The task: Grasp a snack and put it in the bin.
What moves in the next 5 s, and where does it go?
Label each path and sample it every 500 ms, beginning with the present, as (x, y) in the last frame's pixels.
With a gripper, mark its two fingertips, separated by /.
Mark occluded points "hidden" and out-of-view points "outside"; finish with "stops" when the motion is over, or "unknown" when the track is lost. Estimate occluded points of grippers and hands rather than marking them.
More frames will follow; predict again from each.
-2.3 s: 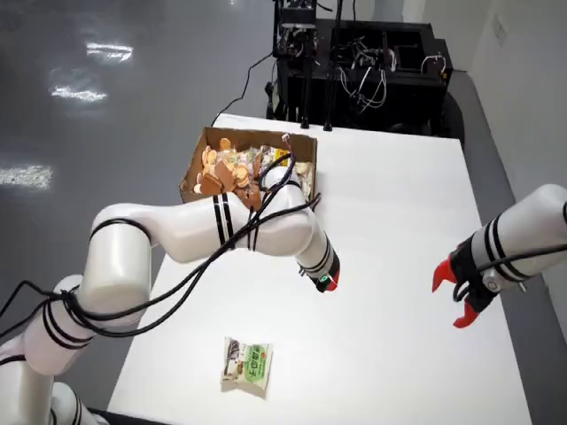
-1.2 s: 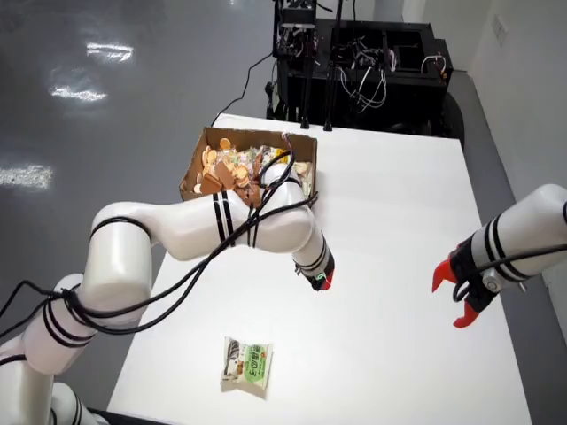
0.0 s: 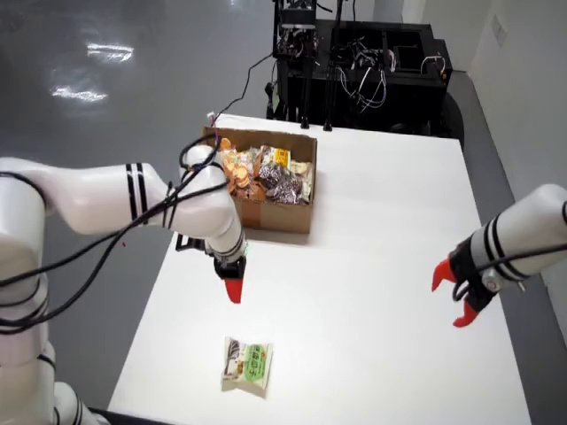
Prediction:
green and white snack packet: (247, 363) (247, 363) (247, 363) (247, 363) (247, 363) (247, 363) (247, 363) (247, 362) (248, 360) (249, 352) (251, 326)
left gripper: (237, 303)/(240, 283) (233, 336)/(237, 311) (239, 350)/(243, 324) (239, 364)/(243, 336) (238, 369)/(242, 341) (240, 376)/(244, 347) (245, 382)/(248, 351) (247, 382)/(250, 354) (249, 377)/(251, 357) (252, 365)/(253, 355) (254, 339)/(255, 330)

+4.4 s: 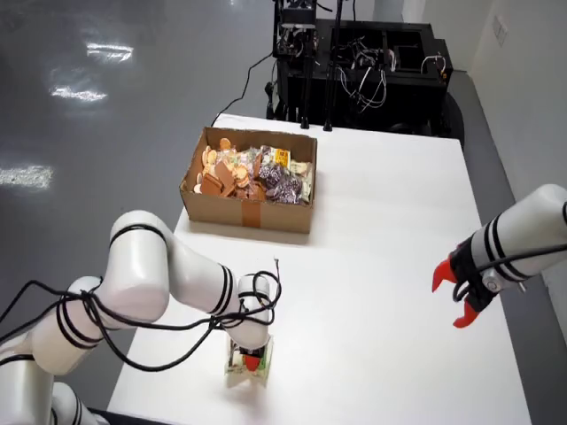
green and white snack packet: (249, 357) (251, 331) (252, 306) (254, 269) (257, 217) (259, 194) (262, 190) (264, 187) (266, 189) stops
left gripper: (252, 370)/(252, 360) (254, 344)/(255, 335) (256, 318)/(257, 310) (258, 281)/(259, 273) (260, 225)/(260, 217) (261, 191)/(261, 181) (262, 172)/(261, 158) (263, 153)/(261, 136) (267, 159)/(265, 141) (271, 170)/(269, 154) (283, 168)/(282, 156)

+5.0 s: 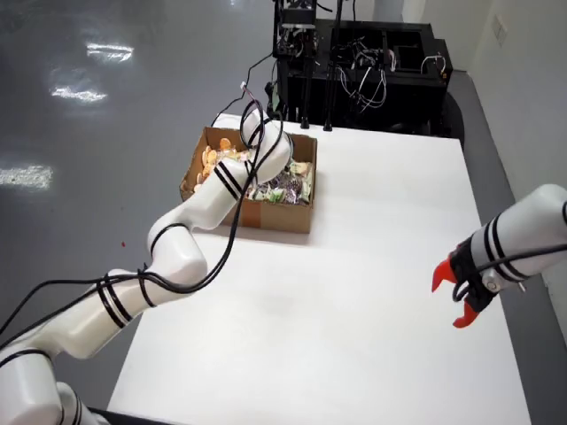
left gripper: (283, 168)/(282, 156) (295, 206)/(295, 197) (307, 243)/(308, 238) (312, 270)/(314, 266) (313, 288)/(315, 284) (313, 306)/(315, 303) (312, 301)/(314, 297) (311, 289)/(313, 286) stops

